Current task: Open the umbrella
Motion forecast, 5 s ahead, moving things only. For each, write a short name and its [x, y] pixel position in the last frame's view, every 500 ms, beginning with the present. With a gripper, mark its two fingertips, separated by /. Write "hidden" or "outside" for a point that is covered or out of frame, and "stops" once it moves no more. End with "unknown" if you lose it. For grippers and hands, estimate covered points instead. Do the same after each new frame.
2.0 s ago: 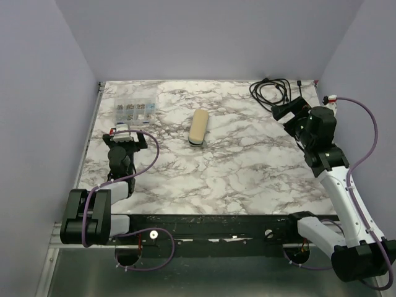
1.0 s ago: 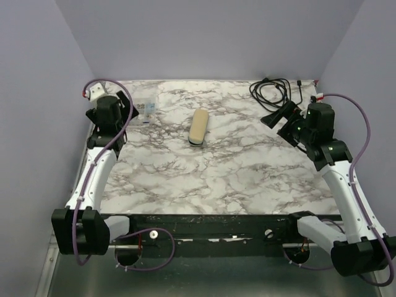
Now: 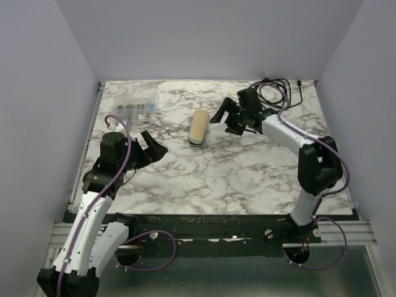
beige zippered umbrella case: [198, 127] [196, 127] [194, 126] [196, 128] [199, 118] [206, 124] [211, 129] stops
robot's left gripper: [150, 156]/[167, 149] [148, 169]/[165, 163] [147, 172]/[164, 168] [146, 172]/[164, 168] [147, 161]/[165, 161] [168, 152]/[182, 159] [192, 153]/[200, 167] [202, 149]/[208, 162] [205, 148]/[210, 158] [207, 149]/[209, 153] [208, 150]/[208, 150]
robot's right gripper: [211, 121]/[225, 130] [197, 125]/[210, 133] [189, 126]/[201, 132] [191, 128]/[200, 132] [193, 118]/[203, 121] [203, 130]/[214, 133] [207, 130]/[217, 135] stops

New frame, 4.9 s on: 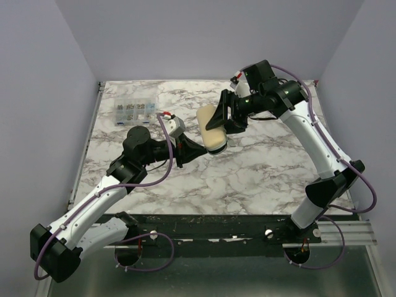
beige zippered umbrella case: [212, 129] [214, 131] [215, 138] [217, 146] [217, 145] [215, 136] [213, 132] [211, 139] [209, 142] [211, 140] [209, 124]
robot's left gripper: [208, 150]/[208, 150] [206, 143]/[206, 143] [202, 139]/[202, 139] [197, 137]/[197, 137] [170, 128]/[187, 130] [184, 126]/[193, 120] [192, 122]/[196, 116] [202, 126]/[204, 120] [203, 130]/[204, 126] [204, 133]/[205, 130] [193, 116]/[195, 110]
robot's right gripper: [207, 128]/[217, 133] [210, 130]/[219, 135] [212, 136]/[220, 141] [214, 144]/[221, 149] [215, 144]/[221, 148] [213, 136]/[219, 138] [211, 134]/[216, 135] [208, 143]/[212, 143] [208, 143]/[211, 143] [210, 144]/[214, 143] [219, 119]/[227, 128]

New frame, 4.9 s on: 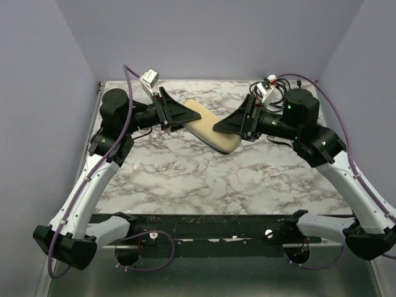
beige zippered umbrella case: [210, 126] [202, 113] [197, 105] [200, 101] [207, 98] [211, 96] [211, 95] [209, 95] [209, 96] stops
robot's left gripper: [198, 118]/[200, 113] [184, 108]/[185, 102] [182, 102]/[181, 95] [183, 105]/[182, 96] [161, 123]/[166, 116] [168, 130]/[180, 134] [188, 126]/[197, 134] [193, 119]/[196, 121] [194, 118]/[194, 118] [185, 120]/[185, 120] [183, 119]/[192, 126]
robot's right gripper: [215, 125]/[224, 131] [218, 100]/[221, 114] [213, 95]/[214, 109] [210, 102]/[211, 107] [216, 92]/[220, 97] [218, 92]/[224, 96] [219, 93]/[225, 97] [217, 91]/[223, 94] [216, 94]/[222, 96] stops

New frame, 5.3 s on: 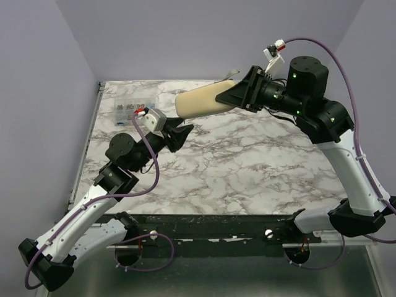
beige zippered umbrella case: [208, 99] [208, 101] [208, 104] [207, 110] [208, 110] [208, 105] [208, 104] [208, 104] [208, 103] [206, 113] [203, 128]
robot's left gripper: [186, 119]/[193, 125] [189, 119]/[189, 119] [187, 121]/[187, 121] [180, 126]/[180, 126] [174, 126]/[186, 136] [184, 128]/[191, 135] [188, 126]/[193, 130] [191, 125]/[191, 125] [187, 123]/[187, 123] [181, 125]/[181, 125] [175, 138]/[175, 138]
robot's right gripper: [218, 96]/[223, 98] [218, 99]/[224, 100] [218, 101]/[223, 102] [217, 110]/[222, 110] [219, 105]/[224, 105] [219, 102]/[224, 102] [218, 101]/[223, 101] [218, 101]/[223, 101] [218, 101]/[223, 101] [217, 109]/[222, 108] [212, 125]/[216, 122]

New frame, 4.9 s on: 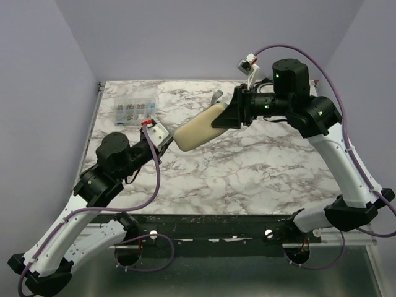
beige zippered umbrella case: [203, 127] [200, 139] [200, 151] [193, 169] [192, 175] [193, 177] [198, 180] [203, 180] [205, 178] [203, 180] [201, 180]
robot's left gripper: [175, 135]/[175, 135] [175, 151]/[175, 151] [176, 168]/[176, 168] [180, 179]/[180, 179] [181, 175]/[181, 175] [182, 172]/[182, 172] [171, 151]/[186, 172] [169, 141]/[190, 158] [173, 169]/[194, 178] [175, 179]/[195, 186] [180, 180]/[199, 186]
robot's right gripper: [213, 123]/[217, 120] [208, 133]/[211, 131] [201, 142]/[204, 141] [188, 158]/[191, 156] [188, 164]/[192, 162] [189, 166]/[192, 163] [194, 168]/[199, 165] [202, 168]/[210, 167] [200, 165]/[208, 164] [192, 154]/[213, 152] [203, 165]/[223, 164]

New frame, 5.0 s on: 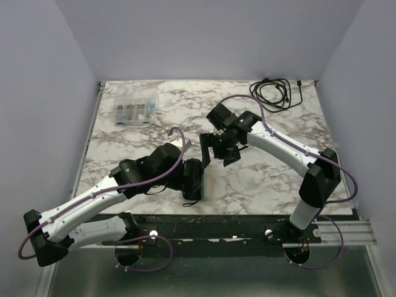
beige zippered umbrella case: [200, 180] [201, 180] [201, 180] [203, 180] [204, 179] [205, 178] [204, 169] [199, 144] [198, 140] [198, 140] hidden
black folded umbrella: [192, 179] [193, 179] [193, 179] [190, 179] [190, 179] [192, 179] [188, 168] [179, 161] [180, 164] [191, 154] [202, 150]
robot's left gripper: [180, 180]/[199, 185] [173, 176]/[192, 177] [171, 176]/[190, 175] [179, 180]/[196, 181] [184, 182]/[198, 183] [191, 184]/[193, 184] [187, 171]/[191, 171] [178, 165]/[183, 165] [175, 172]/[179, 172] [189, 159]/[193, 160] [199, 155]/[203, 156]
robot's right gripper: [203, 166]/[223, 165] [197, 168]/[217, 169] [210, 181]/[215, 181] [214, 181]/[215, 181] [214, 179]/[215, 179] [215, 180]/[216, 180] [217, 171]/[218, 171] [203, 135]/[220, 138] [201, 129]/[218, 135] [204, 118]/[215, 127] [200, 124]/[214, 132]

